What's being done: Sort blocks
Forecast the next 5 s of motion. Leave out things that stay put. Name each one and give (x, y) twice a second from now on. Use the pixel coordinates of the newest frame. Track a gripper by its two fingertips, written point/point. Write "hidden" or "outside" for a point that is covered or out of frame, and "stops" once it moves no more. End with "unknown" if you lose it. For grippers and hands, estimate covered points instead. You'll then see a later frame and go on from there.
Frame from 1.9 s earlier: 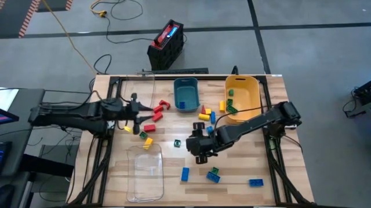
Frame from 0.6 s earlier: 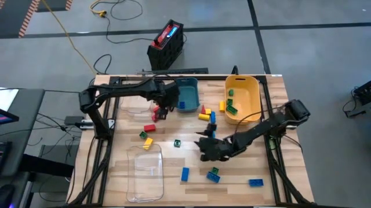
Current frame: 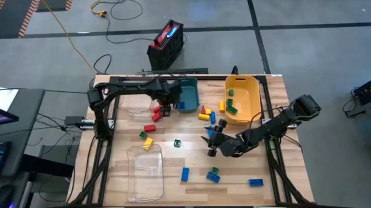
robot's left gripper: (168, 99)/(167, 108) (166, 102)/(166, 111) (166, 105)/(165, 110) (167, 103)/(166, 107) (164, 97)/(164, 102) (147, 87)/(149, 91) (136, 88)/(139, 91) (138, 84)/(142, 90) (162, 95)/(165, 103) (161, 103)/(164, 110) (161, 105)/(164, 112)

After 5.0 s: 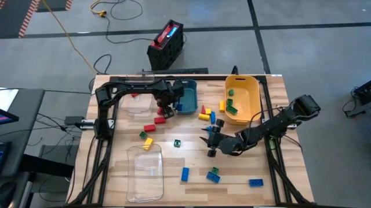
red rectangular block: (159, 120) (159, 120) (159, 120) (159, 120) (159, 120) (156, 110) hidden hidden hidden (139, 98) (139, 99)
robot's left gripper: (161, 105)/(164, 112) (158, 108)/(160, 115) (162, 112)/(162, 119) (160, 117)/(161, 124) (162, 119)/(162, 123) (157, 91)/(159, 95) (138, 95)/(140, 99) (139, 93)/(144, 99) (159, 99)/(161, 108) (160, 108)/(162, 117) (158, 107)/(160, 116)
robot's right gripper: (200, 137)/(202, 130) (200, 138)/(202, 130) (199, 138)/(202, 130) (199, 138)/(201, 131) (199, 138)/(201, 131) (199, 137)/(201, 129) (197, 135)/(200, 128) (197, 133)/(199, 126) (191, 146)/(191, 137) (176, 146)/(176, 135) (177, 147)/(178, 136)

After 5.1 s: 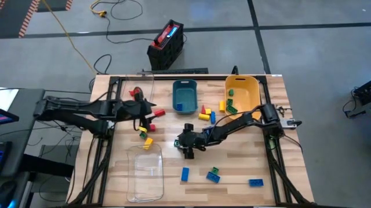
green square brick: (177, 143) (177, 142) hidden hidden hidden hidden hidden (245, 106) hidden (245, 106) (245, 106)
robot's left gripper: (157, 105)/(159, 114) (160, 104)/(162, 113) (160, 105)/(163, 114) (162, 106)/(164, 115) (152, 101)/(155, 110) (156, 91)/(160, 99) (165, 101)/(168, 109) stops
robot's right gripper: (177, 148)/(178, 137) (177, 144)/(177, 136) (179, 137)/(179, 133) (192, 128)/(192, 123) (222, 113)/(225, 109) (236, 101)/(240, 98) (238, 105)/(243, 101) (225, 97)/(231, 92) (207, 112)/(212, 105) (209, 131)/(213, 123) (210, 142)/(210, 133)

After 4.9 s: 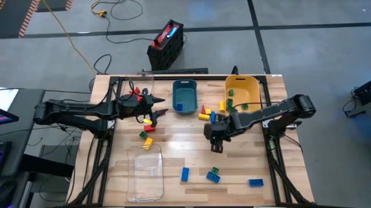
robot's right gripper: (210, 140)/(211, 131) (212, 142)/(212, 133) (211, 147)/(212, 137) (210, 139)/(216, 131) (205, 134)/(211, 127) (208, 132)/(215, 126) (208, 133)/(214, 127) (208, 134)/(210, 131) (195, 118)/(197, 115) (182, 95)/(184, 92) (187, 95)/(187, 91)

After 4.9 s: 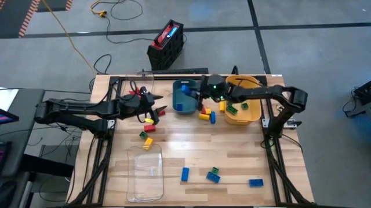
long blue brick: (187, 90) (189, 92) (190, 94) (187, 96) (186, 103) stops
yellow cylinder block: (204, 117) (204, 117) (204, 117) (204, 117) (204, 117) (204, 117) (204, 117) hidden hidden hidden (185, 123)
robot's left gripper: (164, 97)/(167, 105) (165, 95)/(169, 103) (165, 96)/(169, 104) (164, 97)/(168, 105) (164, 97)/(167, 106) (163, 100)/(166, 108) (164, 99)/(167, 108) (164, 99)/(167, 107) (164, 99)/(167, 107) (168, 111)/(168, 120) (178, 114)/(178, 124)
robot's right gripper: (186, 94)/(187, 91) (189, 99)/(189, 96) (190, 95)/(191, 92) (187, 100)/(188, 97) (188, 102)/(190, 95) (201, 110)/(202, 102) (203, 122)/(204, 115) (203, 122)/(204, 115) (204, 126)/(205, 121) (195, 129)/(195, 125) (183, 126)/(184, 122)

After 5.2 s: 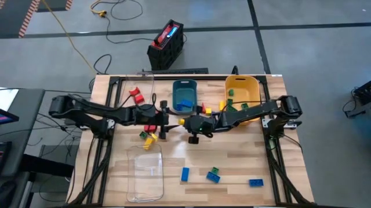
yellow cylinder block: (184, 122) (181, 122) (176, 122) hidden hidden hidden hidden (157, 159) stops
robot's left gripper: (180, 116)/(180, 125) (181, 117)/(181, 126) (180, 121)/(179, 126) (161, 133)/(159, 138) (149, 159)/(147, 163) (146, 157)/(145, 163) (149, 153)/(147, 163) (149, 127)/(150, 136) (158, 110)/(159, 118) stops
robot's right gripper: (183, 125)/(184, 121) (180, 126)/(180, 122) (180, 129)/(182, 121) (191, 128)/(193, 119) (193, 126)/(195, 118) (193, 124)/(195, 115) (192, 125)/(195, 117) stops

